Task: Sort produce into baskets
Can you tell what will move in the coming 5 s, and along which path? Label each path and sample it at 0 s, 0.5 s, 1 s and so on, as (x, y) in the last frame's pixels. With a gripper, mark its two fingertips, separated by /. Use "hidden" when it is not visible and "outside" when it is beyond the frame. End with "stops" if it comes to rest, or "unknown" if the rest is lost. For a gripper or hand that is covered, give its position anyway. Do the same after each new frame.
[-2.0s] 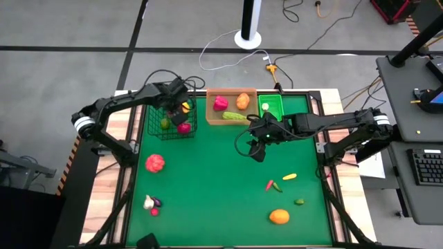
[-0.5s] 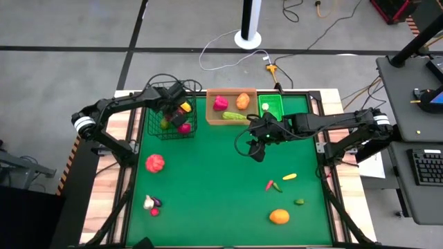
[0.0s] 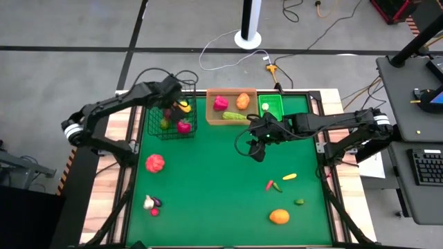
green chili pepper: (277, 187) (277, 187) hidden hidden hidden hidden hidden (317, 195) stops
robot's left gripper: (169, 99)/(177, 109) (180, 112)/(188, 123) (186, 144)/(193, 157) (189, 159)/(196, 173) (190, 160)/(197, 174) (191, 160)/(197, 174) (191, 160)/(198, 174) (193, 160)/(200, 174) (198, 166)/(205, 180) stops
robot's right gripper: (247, 142)/(250, 135) (256, 150)/(259, 143) (265, 174)/(265, 165) (269, 191)/(268, 182) (270, 193)/(268, 185) (273, 191)/(271, 183) (270, 189)/(269, 184) (275, 185)/(274, 178) (275, 180)/(275, 173) (272, 178)/(272, 178) (249, 153)/(249, 153)

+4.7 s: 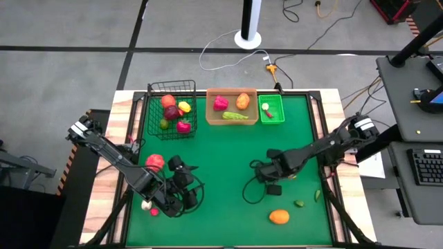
robot's left gripper: (199, 169)/(204, 183) (199, 168)/(204, 183) (199, 169)/(204, 184) (199, 169)/(205, 183) (198, 169)/(203, 183) (198, 168)/(204, 182) (198, 165)/(204, 180) (198, 165)/(204, 179) (198, 164)/(204, 177) (198, 165)/(204, 179) (191, 182)/(197, 195)
robot's right gripper: (268, 175)/(268, 175) (250, 129)/(251, 129) (266, 108)/(266, 108) (270, 107)/(270, 107) (253, 107)/(253, 106) (256, 105)/(256, 105) (267, 112)/(267, 112) (271, 106)/(271, 106) (273, 108)/(275, 108) (270, 107)/(275, 105) (258, 117)/(264, 113)

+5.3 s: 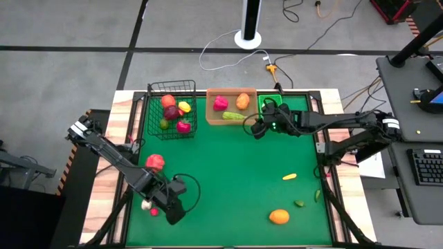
small purple eggplant: hidden hidden hidden hidden hidden hidden hidden hidden hidden (183, 182) (195, 194)
robot's left gripper: (175, 200)/(180, 212) (157, 199)/(161, 213) (158, 199)/(158, 213) (158, 195)/(158, 207) (157, 191)/(158, 202) (156, 192)/(157, 203) (157, 195)/(157, 206) (154, 193)/(155, 201) (160, 193)/(161, 196) (183, 176)/(184, 180) (197, 193)/(196, 198)
robot's right gripper: (256, 119)/(261, 115) (255, 119)/(260, 115) (255, 119)/(260, 115) (254, 119)/(259, 115) (254, 119)/(259, 115) (254, 119)/(259, 115) (254, 119)/(260, 115) (255, 120)/(261, 116) (255, 120)/(261, 116) (246, 123)/(251, 118) (240, 129)/(244, 123)

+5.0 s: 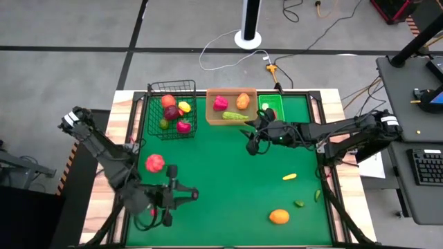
small purple eggplant: (195, 194) (203, 177) (202, 165) (202, 163) (202, 164) (202, 163) hidden hidden hidden hidden hidden
robot's left gripper: (197, 193)/(196, 198) (204, 170)/(204, 174) (203, 162)/(204, 166) (203, 162)/(204, 166) (203, 162)/(204, 166) (203, 160)/(204, 165) (203, 159)/(205, 172) (202, 162)/(205, 175) stops
robot's right gripper: (240, 129)/(244, 123) (231, 156)/(231, 147) (213, 167)/(212, 158) (202, 172)/(201, 159) (202, 168)/(201, 161) (202, 165)/(202, 163) (215, 159)/(215, 158) (252, 111)/(252, 110) (271, 105)/(273, 103) (269, 106)/(275, 102) (258, 116)/(264, 110)

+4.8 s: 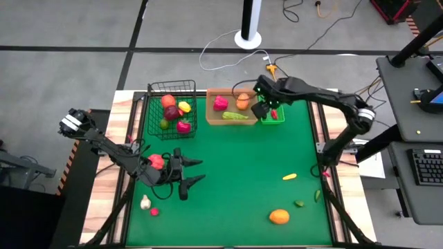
orange mango: (279, 216) (279, 216) (279, 216) (279, 216) (279, 216) (279, 216) hidden hidden hidden (234, 187) (225, 185)
robot's left gripper: (203, 163)/(205, 175) (203, 163)/(205, 176) (203, 164)/(205, 176) (203, 163)/(205, 176) (206, 164)/(207, 178) (206, 163)/(208, 177) (206, 161)/(208, 176) (206, 161)/(208, 176) (208, 173)/(208, 187) (217, 180)/(216, 195) (217, 179)/(216, 191)
robot's right gripper: (263, 108)/(270, 104) (254, 131)/(260, 125) (256, 156)/(260, 149) (279, 170)/(285, 164) (284, 193)/(290, 187) (282, 209)/(286, 195) (281, 223)/(282, 206) (282, 224)/(281, 208) (267, 214)/(267, 204) (222, 189)/(223, 178) (216, 191)/(216, 179)

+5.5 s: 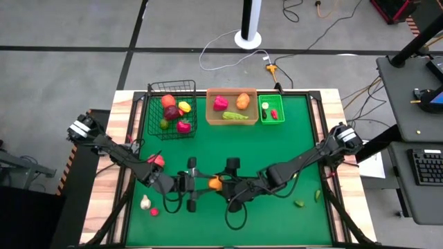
orange mango: (217, 183) (200, 162) (184, 135) (173, 120) (170, 118) (171, 120) hidden hidden hidden hidden (172, 129)
robot's left gripper: (216, 179)/(216, 187) (204, 161)/(206, 168) (186, 132)/(189, 138) (172, 114)/(176, 119) (170, 116)/(174, 120) (173, 116)/(177, 119) (170, 117)/(176, 121) (169, 116)/(176, 121) (181, 128)/(187, 136) (183, 160)/(185, 169) (163, 171)/(169, 179)
robot's right gripper: (215, 191)/(215, 176) (214, 174)/(215, 157) (215, 154)/(219, 138) (223, 155)/(227, 140) (223, 155)/(227, 140) (223, 156)/(227, 141) (223, 156)/(227, 141) (223, 156)/(227, 141) (223, 156)/(227, 141) (228, 175)/(230, 160) (229, 179)/(231, 164)

